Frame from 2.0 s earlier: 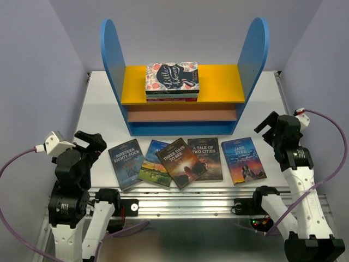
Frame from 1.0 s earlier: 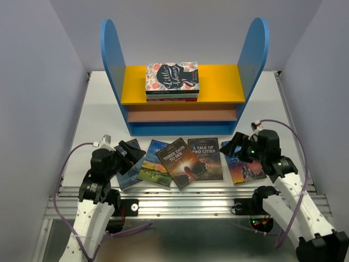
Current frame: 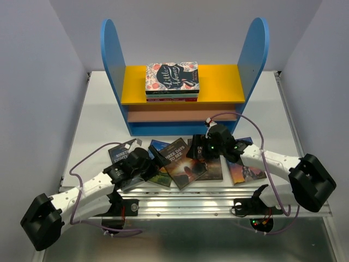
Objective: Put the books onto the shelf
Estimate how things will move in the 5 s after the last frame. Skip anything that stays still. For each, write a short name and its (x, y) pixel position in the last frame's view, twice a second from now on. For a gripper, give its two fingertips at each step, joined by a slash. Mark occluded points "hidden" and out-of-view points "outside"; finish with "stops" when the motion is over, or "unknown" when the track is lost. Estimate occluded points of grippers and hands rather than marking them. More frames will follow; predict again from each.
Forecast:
Three Days to See book: (181, 163) (181, 164) (183, 164) (183, 163) (185, 153) (187, 146) (185, 147) (182, 148) (172, 135) (161, 122) (135, 55)
robot's left gripper: (157, 172)/(169, 162) (163, 169)/(170, 163) (166, 169)/(169, 166) (167, 170)/(170, 167) (166, 170)/(172, 165) (159, 153)/(169, 148) (163, 147)/(172, 151) (170, 146)/(174, 151) (174, 148)/(175, 148) (160, 132)/(161, 132) (136, 60)/(138, 60)
robot's right gripper: (187, 156)/(201, 155) (183, 161)/(197, 162) (181, 162)/(192, 165) (184, 164)/(188, 165) (185, 164)/(186, 164) (193, 147)/(194, 147) (193, 148)/(193, 147) (188, 153)/(188, 153) (186, 152)/(187, 151) (202, 137)/(216, 136) (214, 136)/(230, 135)

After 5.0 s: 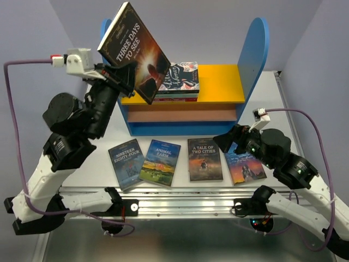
Three Days to See book: (135, 55) (137, 56) (123, 49) (126, 55) (133, 63) (131, 65) (128, 65) (126, 66) stops
robot's left gripper: (136, 60)/(138, 60) (139, 63)/(141, 63) (120, 57)/(123, 57) (129, 62)/(131, 62) (132, 68)/(134, 68) (130, 70)/(132, 70) (127, 70)/(129, 70) (123, 71)/(130, 70) (117, 72)/(125, 70) (117, 78)/(127, 74) (117, 85)/(127, 78)
robot's right gripper: (214, 136)/(230, 135) (206, 142)/(221, 139) (202, 145)/(216, 141) (201, 147)/(216, 142) (201, 149)/(215, 143) (200, 149)/(214, 144) (199, 151)/(212, 145) (197, 152)/(210, 147) (196, 152)/(209, 146) (194, 152)/(207, 146) (194, 153)/(206, 146)

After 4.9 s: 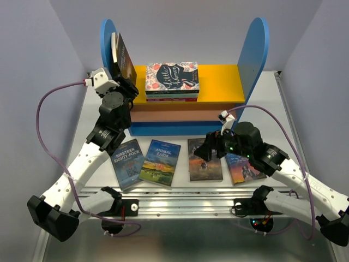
robot's left gripper: (118, 84)/(128, 78) (109, 90)/(124, 79) (108, 99)/(123, 89) (139, 137)/(151, 130) (168, 165)/(181, 160) (184, 166)/(199, 161) (190, 167)/(200, 163) (193, 163)/(197, 162) (194, 163)/(197, 162) (194, 163)/(197, 162) (191, 167)/(199, 164)
robot's right gripper: (194, 152)/(207, 146) (194, 154)/(206, 148) (194, 155)/(206, 149) (204, 157)/(219, 155) (208, 164)/(225, 166) (210, 163)/(225, 167) (207, 160)/(220, 166) (208, 159)/(221, 164) (204, 156)/(216, 160) (206, 157)/(215, 160) (212, 162)/(214, 162)

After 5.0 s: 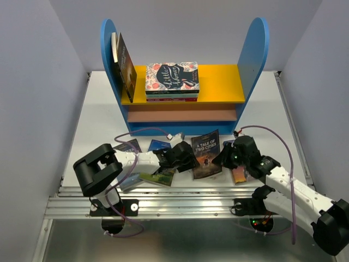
A Tale of Two Cities book: (207, 155) (206, 150) (202, 147) (198, 145) (196, 147) (192, 149) (187, 140) (172, 86) (161, 51) (123, 39) (125, 50)
robot's left gripper: (191, 167)/(199, 164) (180, 159)/(191, 155) (175, 150)/(184, 149) (180, 146)/(186, 146) (181, 145)/(186, 146) (185, 146)/(187, 146) (180, 144)/(183, 145) (164, 89)/(167, 92) (153, 51)/(160, 53) (117, 43)/(125, 43) (122, 56)/(129, 56)
robot's right gripper: (212, 162)/(214, 162) (212, 158)/(214, 158) (213, 158)/(213, 156) (210, 156)/(210, 155) (207, 157)/(207, 156) (206, 157)/(206, 155) (211, 147)/(221, 140) (213, 145)/(225, 140) (210, 145)/(222, 140) stops

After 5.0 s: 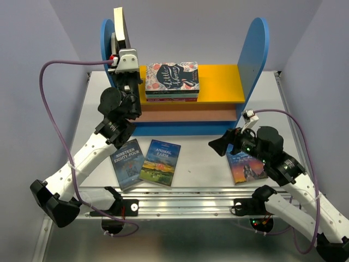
A Tale of Two Cities book: (125, 50) (131, 64) (127, 67) (125, 67) (126, 67) (127, 67) stops
robot's left gripper: (122, 55)/(128, 54) (129, 70)/(135, 70) (123, 73)/(129, 72) (122, 73)/(127, 71) (122, 72)/(127, 71) (119, 72)/(127, 69) (116, 73)/(126, 69) (114, 77)/(128, 71) (93, 91)/(108, 80) (119, 84)/(137, 83) (155, 70)/(175, 71)
robot's right gripper: (209, 143)/(222, 138) (206, 145)/(219, 139) (207, 146)/(219, 140) (207, 146)/(219, 139) (207, 146)/(219, 140) (207, 146)/(219, 140) (206, 147)/(218, 140) (205, 147)/(217, 141) stops

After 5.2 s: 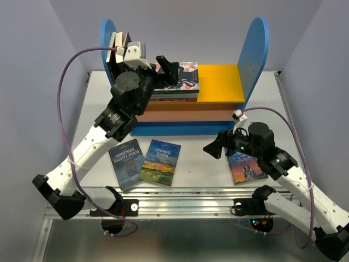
Three Days to See book: (119, 67) (118, 67) (117, 67) (117, 67) (115, 67) stops
A Tale of Two Cities book: (129, 67) (125, 67) (124, 67) (123, 67) (122, 67) stops
robot's left gripper: (155, 65)/(177, 63) (143, 64)/(164, 58) (139, 67)/(160, 60) (139, 75)/(159, 68) (141, 73)/(161, 70) (136, 72)/(156, 69) (132, 71)/(153, 72) (131, 71)/(153, 72) (122, 62)/(144, 64) (132, 109)/(146, 113) (150, 156)/(159, 152)
robot's right gripper: (203, 148)/(215, 142) (203, 148)/(215, 142) (203, 148)/(215, 142) (203, 148)/(215, 142) (203, 148)/(215, 142) (203, 148)/(215, 142) (203, 148)/(215, 142) (203, 149)/(214, 143) (203, 150)/(214, 144) (204, 157)/(213, 148) (202, 164)/(211, 158)

